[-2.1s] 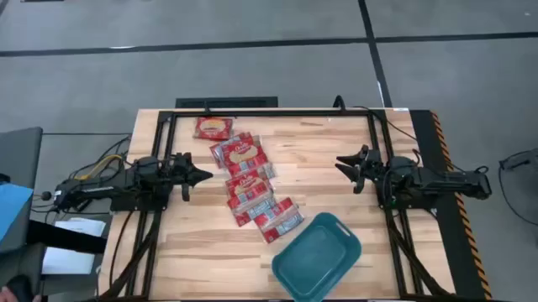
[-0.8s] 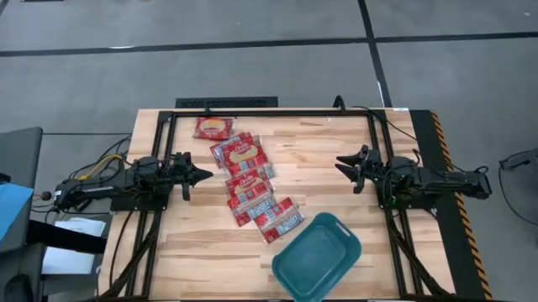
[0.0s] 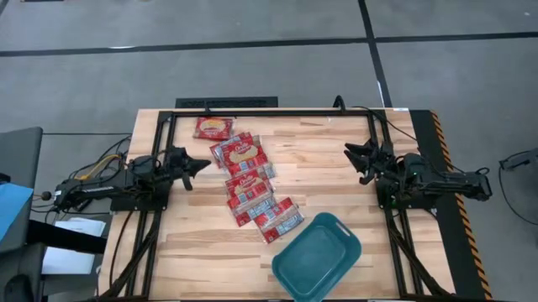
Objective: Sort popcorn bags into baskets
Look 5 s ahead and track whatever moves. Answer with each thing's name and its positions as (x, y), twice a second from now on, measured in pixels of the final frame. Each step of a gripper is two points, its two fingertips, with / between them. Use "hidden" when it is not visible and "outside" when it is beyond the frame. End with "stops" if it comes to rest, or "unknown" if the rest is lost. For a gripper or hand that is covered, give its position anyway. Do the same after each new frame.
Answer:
red popcorn bag: (242, 153) (242, 153) (242, 153) (242, 153) (243, 153) (244, 154) (240, 143) (246, 145) (251, 161) (256, 176) (259, 181)
robot's left gripper: (211, 161)/(211, 161) (205, 148)/(206, 150) (206, 143)/(212, 150) (230, 124)/(236, 134) (238, 141)/(242, 150) (238, 147)/(239, 147) (237, 133)/(237, 133) (244, 136)/(244, 136) (259, 155)/(259, 155) (248, 164)/(248, 169) (256, 175)/(253, 193)
robot's right gripper: (345, 150)/(346, 143) (346, 141)/(349, 137) (347, 139)/(352, 135) (347, 140)/(351, 136) (345, 142)/(349, 138) stops

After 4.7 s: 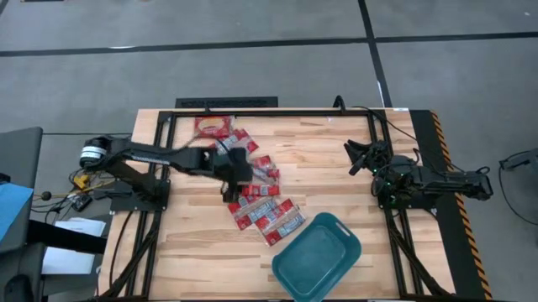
robot's left gripper: (252, 174)/(250, 186) (256, 174)/(252, 192) (252, 177)/(250, 189) (251, 178)/(251, 178) (256, 173)/(256, 173) (259, 174)/(259, 175) (241, 163)/(246, 174) (250, 167)/(260, 174) (244, 174)/(256, 181) (245, 173)/(257, 180) (252, 179)/(264, 183)
robot's right gripper: (344, 144)/(348, 141) (343, 145)/(348, 141) (343, 145)/(348, 141) (344, 144)/(347, 141) (344, 144)/(347, 141) (343, 145)/(347, 142) (333, 151)/(339, 147) (317, 160)/(321, 157) (302, 168)/(306, 166) (288, 170)/(293, 167) (287, 171)/(292, 168)

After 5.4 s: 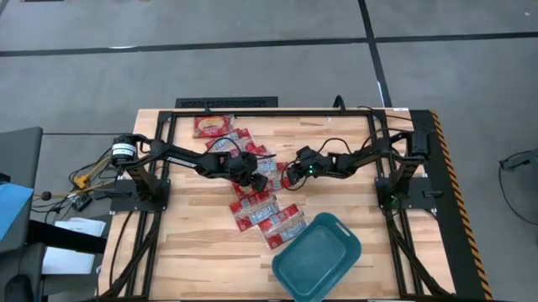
red popcorn bag: (266, 177) (269, 173) (273, 172) (279, 189) (289, 207) (298, 225) (303, 239) (302, 246) (302, 250) (305, 255) (302, 263)
robot's left gripper: (257, 180)/(264, 183) (262, 179)/(263, 180) (263, 176)/(263, 176) (259, 203)/(259, 203) (287, 242)/(287, 242) (292, 247)/(292, 247) (301, 255)/(301, 255) (297, 258)/(297, 258) (300, 262)/(300, 262) (302, 265)/(302, 265) (305, 263)/(310, 264)
robot's right gripper: (287, 171)/(290, 169) (289, 166)/(292, 163) (305, 161)/(307, 158) (329, 165)/(333, 162) (332, 174)/(336, 171) (334, 179)/(337, 176) stops

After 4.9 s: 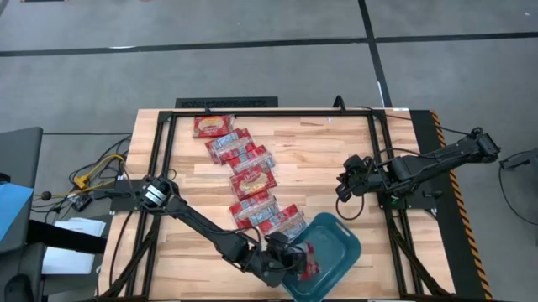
red popcorn bag: (300, 263) (308, 263) stops
red popcorn bag: (254, 211) (254, 211) (254, 211) (254, 211) (254, 211) (254, 211) (253, 211) (255, 214) (253, 216) (244, 215) (244, 215)
robot's left gripper: (305, 264)/(309, 264) (309, 267)/(316, 269) (303, 266)/(311, 270) (277, 232)/(283, 240) (274, 201)/(281, 215) (275, 205)/(281, 219) (276, 212)/(280, 226) (274, 219)/(276, 225) (274, 213)/(274, 213) (271, 201)/(271, 201) (264, 198)/(266, 202)
robot's right gripper: (336, 179)/(339, 176) (336, 179)/(339, 176) (336, 179)/(339, 176) (336, 179)/(339, 176) (337, 180)/(340, 177) (338, 180)/(341, 178) (335, 180)/(339, 178) (335, 180)/(338, 178) (335, 180)/(338, 178) (334, 180)/(337, 178) (311, 200)/(312, 197)

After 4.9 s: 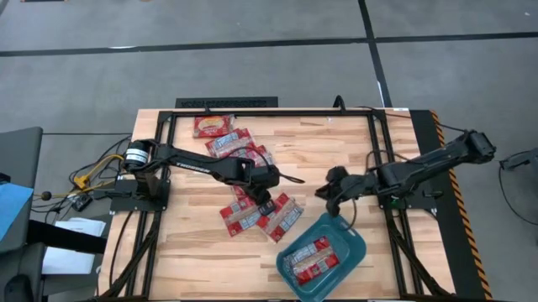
red popcorn bag: (280, 217) (280, 217) (280, 217) (279, 218) (275, 219) (275, 221) (274, 220) (284, 230) (295, 240) (302, 248) (306, 250)
robot's left gripper: (268, 199)/(269, 201) (264, 194)/(269, 205) (268, 200)/(273, 209) (268, 201)/(274, 210) (266, 207)/(272, 215) (270, 211)/(276, 218) (273, 213)/(274, 213) (273, 196)/(273, 196) (284, 225)/(284, 225) (309, 241)/(309, 242) (314, 248)/(314, 249)
robot's right gripper: (314, 196)/(315, 193) (295, 210)/(295, 210) (299, 219)/(299, 219) (297, 219)/(297, 218) (295, 218)/(295, 218) (291, 216)/(291, 216) (292, 212)/(292, 211) (308, 188)/(308, 186) (335, 165)/(336, 164) stops

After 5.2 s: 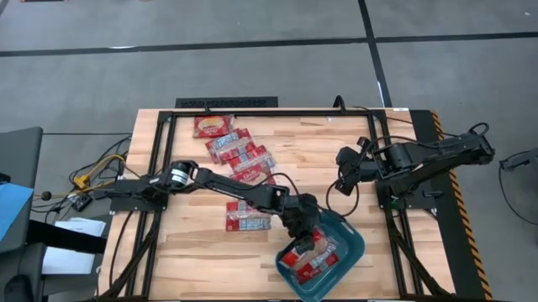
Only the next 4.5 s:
red popcorn bag: (307, 251) (311, 261) stops
robot's left gripper: (313, 248)/(314, 250) (313, 252)/(314, 258) (297, 241)/(299, 249) (240, 202)/(242, 216) (231, 193)/(235, 203) (242, 198)/(242, 208) (246, 204)/(244, 214) (246, 207)/(245, 216) (245, 198)/(246, 207) (240, 190)/(241, 200)
robot's right gripper: (336, 165)/(337, 163) (336, 165)/(337, 163) (336, 165)/(337, 163) (335, 165)/(336, 163) (324, 167)/(324, 165) (270, 206)/(270, 204) (263, 226)/(263, 224) stops

